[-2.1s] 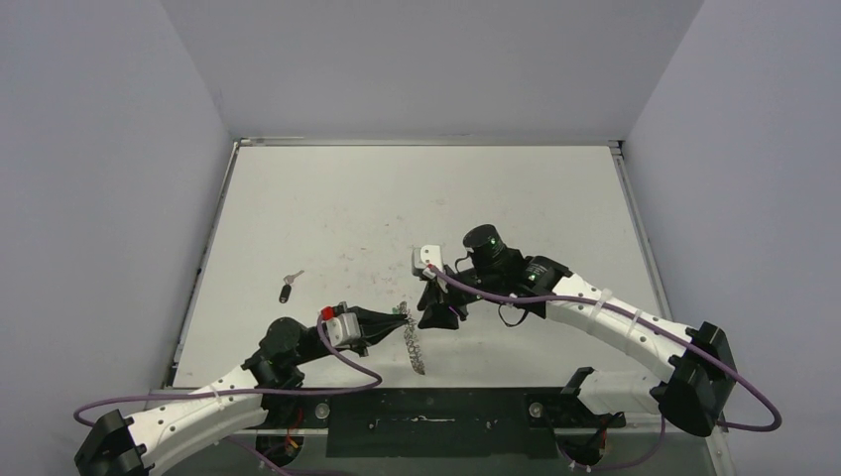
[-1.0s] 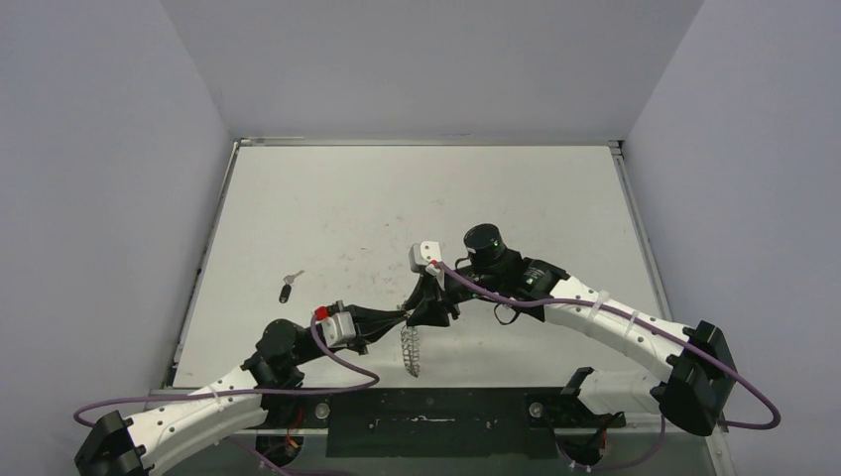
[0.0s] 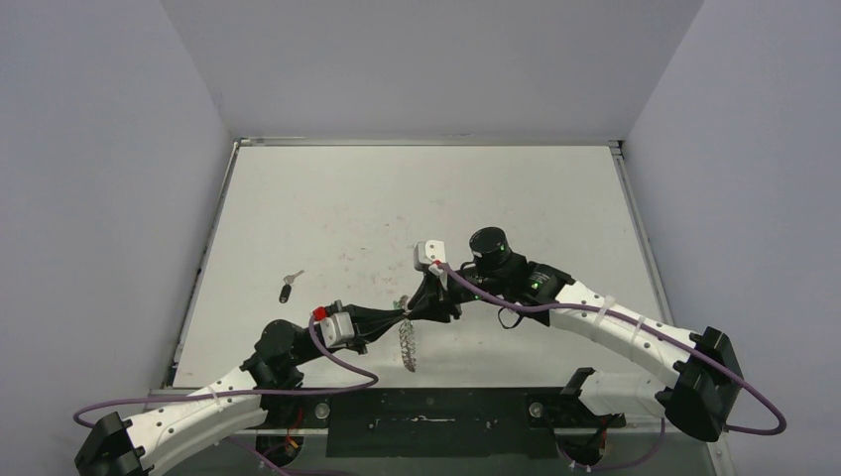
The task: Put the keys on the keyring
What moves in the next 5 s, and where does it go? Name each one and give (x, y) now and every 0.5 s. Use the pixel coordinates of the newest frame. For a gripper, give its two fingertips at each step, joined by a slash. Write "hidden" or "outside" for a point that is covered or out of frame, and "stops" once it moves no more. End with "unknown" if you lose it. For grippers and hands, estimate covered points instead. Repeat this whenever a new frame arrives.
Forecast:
robot's right gripper: (407, 315)/(407, 310) (409, 316)/(409, 316) (410, 321)/(409, 311) (406, 320)/(405, 309) (405, 317)/(405, 317) (418, 313)/(418, 313) (422, 320)/(422, 320) (420, 326)/(420, 326) (421, 325)/(421, 325) (422, 313)/(424, 299) (416, 320)/(415, 309)

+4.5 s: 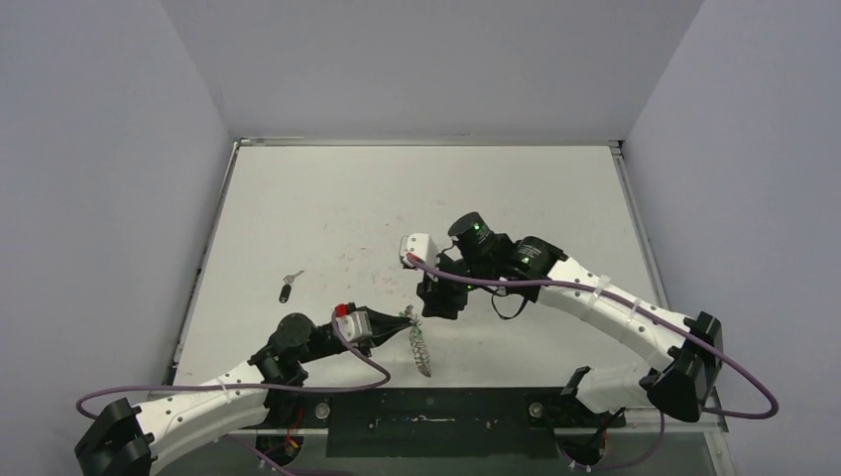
large metal keyring disc with small rings and tagged keys: (418, 342) (413, 339) (407, 336) stops
robot's right gripper: (422, 314)/(424, 299) (416, 320)/(415, 309) (413, 316)/(412, 312) (414, 317)/(414, 317) (415, 322)/(414, 314) (412, 319)/(411, 314) (413, 317)/(413, 317) (412, 318)/(412, 318) (409, 318)/(409, 318) (406, 323)/(406, 323) (410, 324)/(410, 309)

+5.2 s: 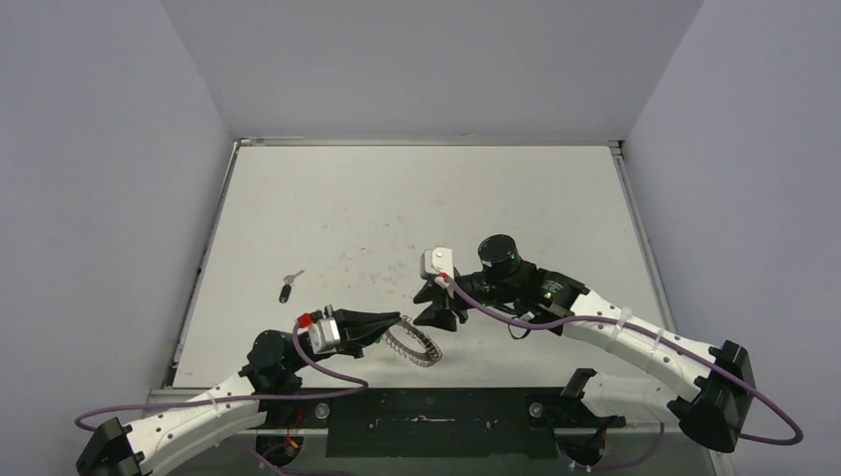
robot's left gripper: (401, 315)/(401, 315) (401, 316)/(401, 316) (402, 315)/(402, 315) (402, 315)/(402, 315) (399, 315)/(400, 318) (397, 305)/(403, 320) (413, 318)/(415, 325) (415, 315)/(417, 327) (417, 318)/(419, 326) (419, 323)/(419, 323) (411, 324)/(411, 324)
robot's right gripper: (413, 320)/(413, 305) (405, 316)/(404, 309) (404, 321)/(403, 310) (402, 320)/(402, 317) (405, 319)/(405, 319) (414, 320)/(414, 320) (415, 324)/(415, 324) (415, 325)/(415, 325) (414, 324)/(414, 324) (414, 325)/(415, 323) (423, 312)/(424, 304)

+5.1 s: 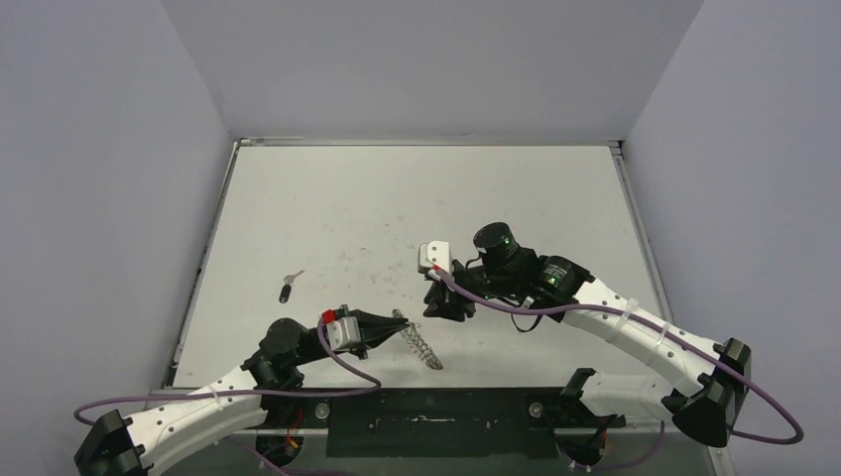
robot's right gripper: (423, 313)/(423, 305) (412, 318)/(412, 315) (421, 322)/(420, 307) (413, 323)/(413, 323) (410, 323)/(410, 323) (407, 320)/(407, 314) (415, 315)/(417, 297) (410, 319)/(410, 308) (407, 318)/(407, 318) (417, 316)/(417, 316) (416, 316)/(416, 316)

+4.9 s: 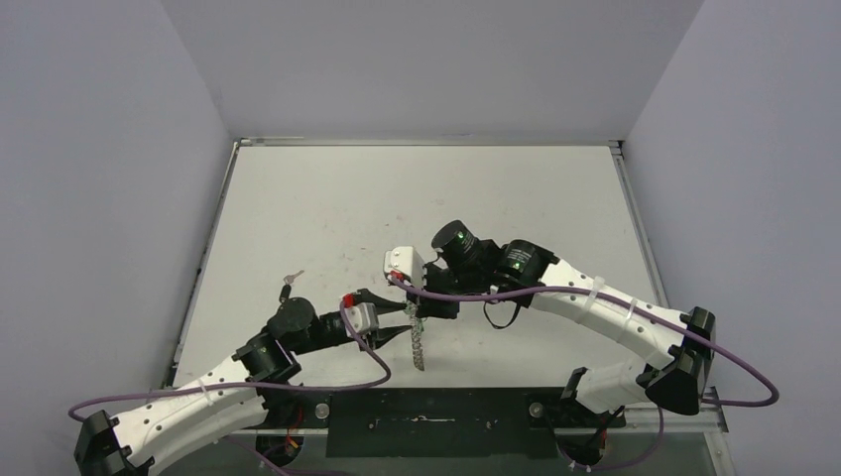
robot's right gripper: (416, 315)/(416, 315) (416, 320)/(416, 320) (418, 319)/(418, 319) (416, 316)/(416, 316) (417, 316)/(418, 309) (424, 316)/(424, 303) (416, 322)/(416, 314) (413, 322)/(413, 322) (409, 319)/(409, 318) (416, 310)/(419, 294) (430, 304)/(441, 279)

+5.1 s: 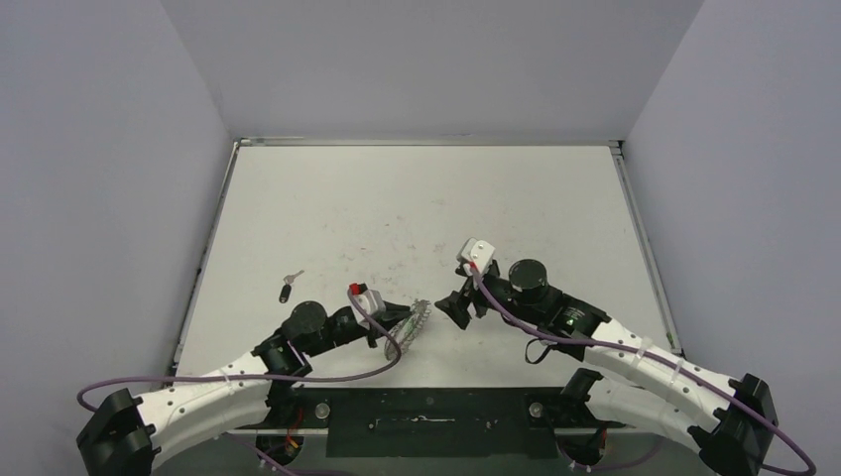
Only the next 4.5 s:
large metal keyring disc with small rings and tagged keys: (407, 330) (416, 328) (425, 326) (426, 325) (427, 325) (432, 324) stops
robot's left gripper: (412, 310)/(412, 310) (438, 294)/(438, 294) (442, 271)/(458, 296) (397, 274)/(426, 292) (372, 323)/(401, 325) (410, 308)/(422, 310) (392, 301)/(419, 306) (384, 323)/(406, 321) (405, 314)/(422, 313) (377, 333)/(395, 331)
robot's right gripper: (436, 301)/(453, 272) (460, 283)/(494, 263) (468, 287)/(504, 277) (464, 299)/(498, 293) (453, 320)/(483, 316) (458, 328)/(461, 328) (465, 327)/(484, 327) (464, 329)/(479, 329) (469, 336)/(474, 336) (462, 331)/(475, 328)

